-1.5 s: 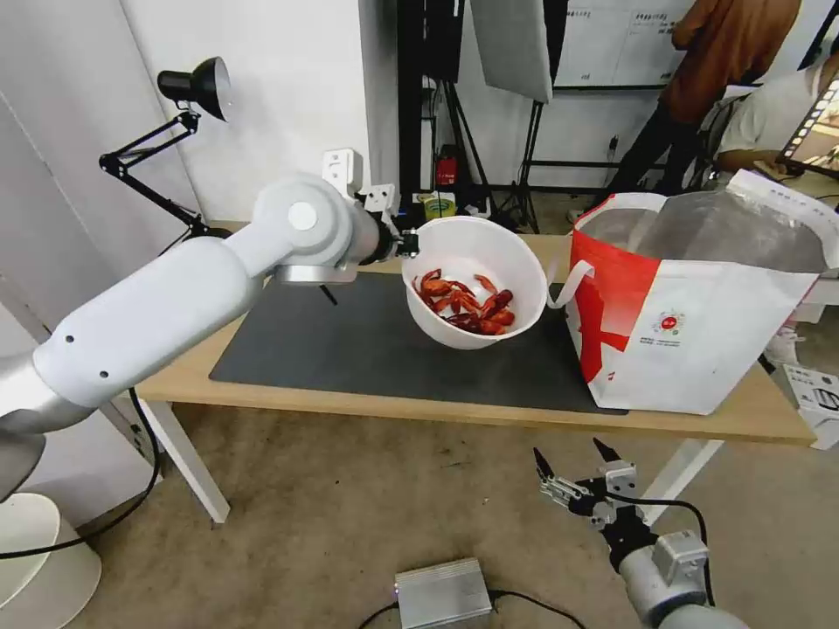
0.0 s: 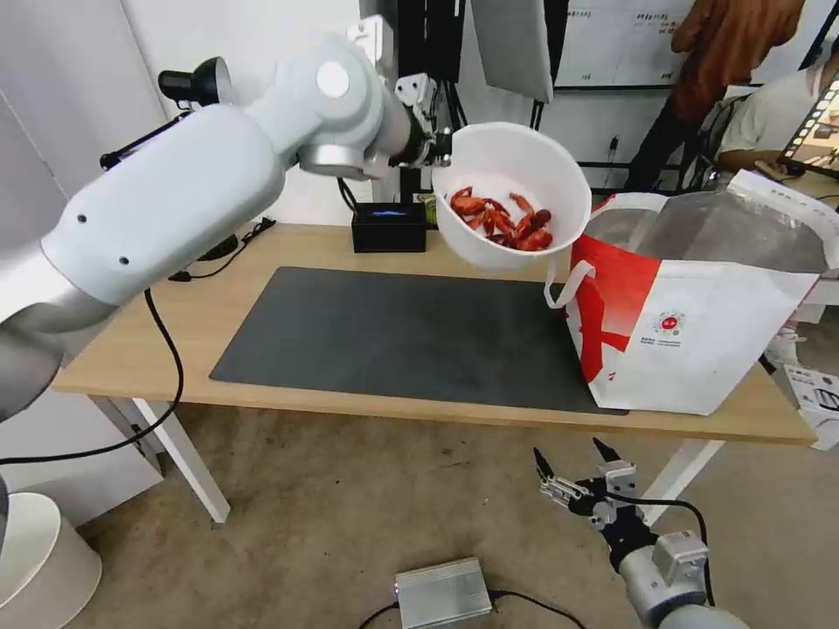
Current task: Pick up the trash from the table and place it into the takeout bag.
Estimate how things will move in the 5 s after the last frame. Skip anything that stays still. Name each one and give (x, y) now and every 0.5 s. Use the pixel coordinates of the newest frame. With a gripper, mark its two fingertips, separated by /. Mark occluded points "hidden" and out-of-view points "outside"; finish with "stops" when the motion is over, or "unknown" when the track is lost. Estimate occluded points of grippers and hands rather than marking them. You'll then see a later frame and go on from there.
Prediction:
white plastic bowl with crayfish shells: (511, 195) (536, 175) (560, 155) (590, 148) (623, 151) (633, 164) (630, 180) (630, 194) (629, 208) (632, 235) (636, 272)
robot's left gripper: (446, 163)/(446, 163) (468, 138)/(468, 138) (482, 112)/(483, 112) (522, 109)/(522, 109) (552, 113)/(552, 113) (570, 125)/(571, 125) (569, 139)/(569, 139) (578, 159)/(579, 159) (587, 167)/(590, 167) (582, 154)/(622, 162) (567, 143)/(637, 154)

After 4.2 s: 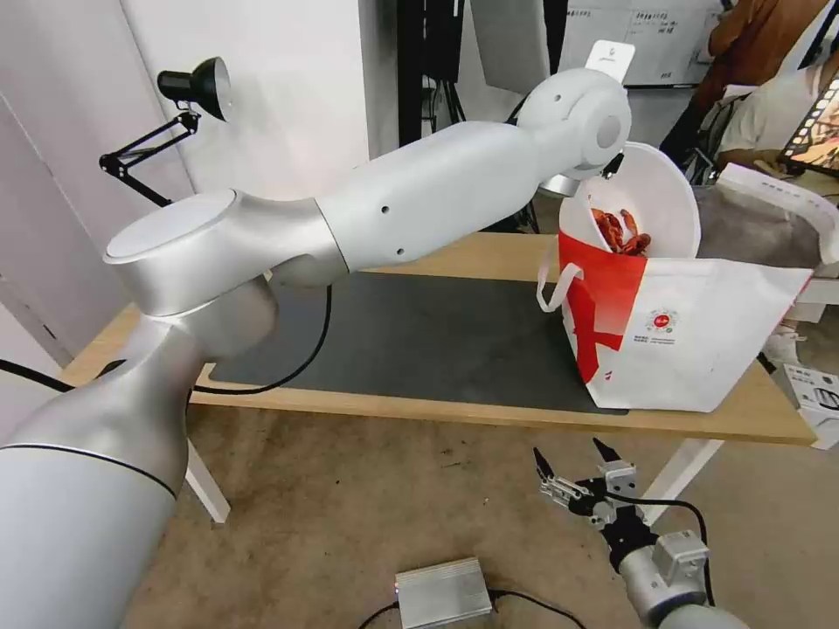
white plastic bowl with crayfish shells: (629, 214) (634, 250) (637, 279) stops
robot's left gripper: (585, 160)/(602, 164) (577, 151)/(631, 162) (521, 155)/(587, 167) (415, 217)/(474, 228) (298, 280)/(356, 287) (272, 261)/(335, 270) (246, 324)/(305, 331) (222, 359)/(281, 366) (198, 391)/(259, 394) (199, 421)/(259, 423) (199, 413)/(259, 414)

